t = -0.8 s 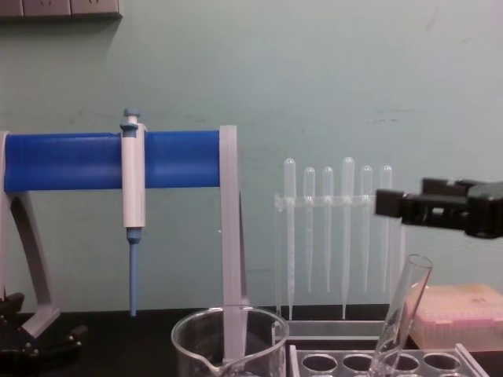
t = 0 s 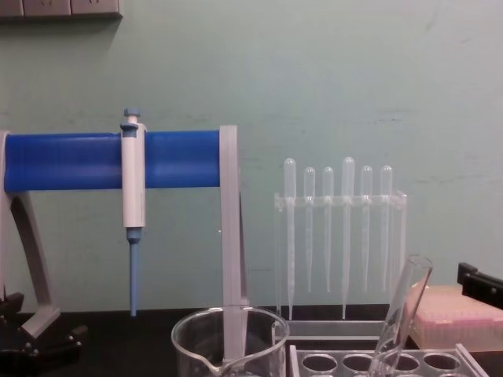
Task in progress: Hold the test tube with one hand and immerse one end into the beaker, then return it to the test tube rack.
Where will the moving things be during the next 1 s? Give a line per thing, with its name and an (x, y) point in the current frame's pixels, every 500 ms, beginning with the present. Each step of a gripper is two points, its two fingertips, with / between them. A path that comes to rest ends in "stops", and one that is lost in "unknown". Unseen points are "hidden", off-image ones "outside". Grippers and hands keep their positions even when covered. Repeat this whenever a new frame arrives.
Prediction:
robot's right gripper: (463, 272)/outside (461, 282)/outside (461, 280)/outside

